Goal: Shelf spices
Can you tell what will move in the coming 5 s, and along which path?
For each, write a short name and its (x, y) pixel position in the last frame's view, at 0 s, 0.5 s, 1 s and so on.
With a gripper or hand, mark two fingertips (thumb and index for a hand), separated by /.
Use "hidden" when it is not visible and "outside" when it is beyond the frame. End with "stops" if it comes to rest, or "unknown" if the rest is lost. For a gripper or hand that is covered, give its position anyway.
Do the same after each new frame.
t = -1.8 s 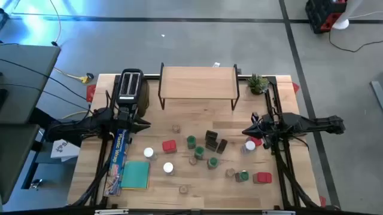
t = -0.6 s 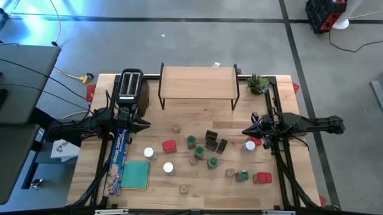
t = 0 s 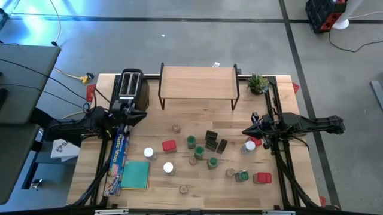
robot's left gripper: (147, 114)/(147, 116) (153, 121)/(153, 122) (147, 142)/(143, 147) (149, 144)/(140, 150) (155, 149)/(146, 154) (158, 146)/(151, 154) (158, 145)/(153, 154) (159, 145)/(153, 154) (161, 149)/(152, 154) stops

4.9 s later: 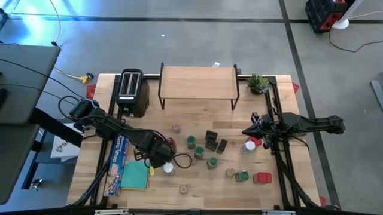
white-capped spice bottle: hidden hidden hidden (177, 109) (175, 90) (174, 76) (172, 76) (173, 75) (175, 74) (174, 75) (174, 78)
human hand: outside outside outside outside outside (142, 210)/(139, 200) (141, 211)/(137, 201) (141, 211)/(137, 200) (146, 205)/(140, 198) (152, 209)/(154, 200) outside
robot's left gripper: (163, 149)/(154, 153) (163, 150)/(155, 154) (164, 146)/(158, 152) (172, 110)/(168, 118) (170, 76)/(169, 84) (167, 71)/(165, 79) (166, 68)/(165, 77) (168, 67)/(166, 77) (174, 59)/(177, 68) (175, 65)/(180, 72) (178, 71)/(182, 77)

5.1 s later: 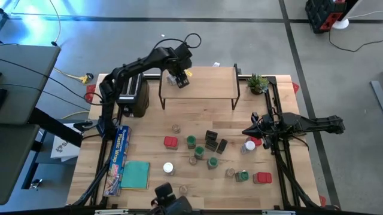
white-capped spice bottle: (174, 78) (189, 85) stops
robot's left gripper: (180, 72)/(183, 79) (194, 81)/(192, 88) (190, 79)/(189, 87) (190, 80)/(191, 87) (190, 81)/(190, 88) (190, 82)/(190, 89) (190, 81)/(191, 88) (189, 74)/(191, 81) (186, 73)/(192, 79) (187, 76)/(193, 81) (188, 77)/(194, 84)

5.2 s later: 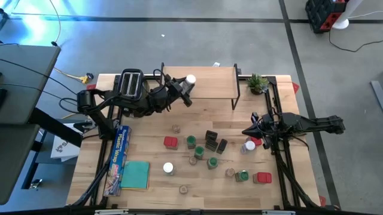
robot's left gripper: (188, 78)/(195, 85) (183, 73)/(192, 83) (176, 69)/(185, 79) (192, 91)/(196, 103) (196, 98)/(196, 98) (184, 93)/(184, 93) (189, 94)/(189, 94) (174, 82)/(174, 82) (178, 78)/(180, 84) (178, 68)/(187, 79) (179, 70)/(185, 77)

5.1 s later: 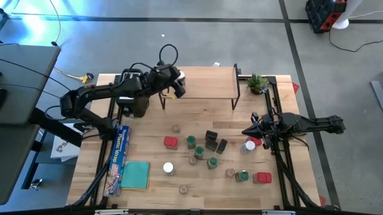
white-capped spice bottle: (181, 81) (179, 80) (179, 80) (179, 80) (177, 77) (174, 71) (170, 67) stops
robot's left gripper: (179, 71)/(184, 77) (178, 71)/(180, 74) (173, 69)/(180, 79) (177, 70)/(184, 79) (178, 71)/(183, 77) (174, 63)/(177, 70) (170, 60)/(173, 67) (169, 60)/(172, 67) (169, 59)/(171, 68) (168, 55)/(170, 66) (157, 60)/(160, 71)

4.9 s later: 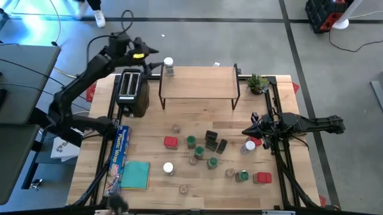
white-capped spice bottle: (169, 169) (169, 169) (169, 169) (169, 169) (169, 169) hidden hidden hidden (162, 159) (162, 160) hidden
robot's left gripper: (159, 53)/(162, 64) (159, 100)/(159, 112) (162, 149)/(155, 161) (171, 161)/(162, 171) (173, 161)/(164, 171) (175, 161)/(169, 170) (171, 159)/(169, 168) (160, 151)/(164, 159) (159, 151)/(164, 161) (158, 152)/(153, 165) (164, 155)/(161, 168)

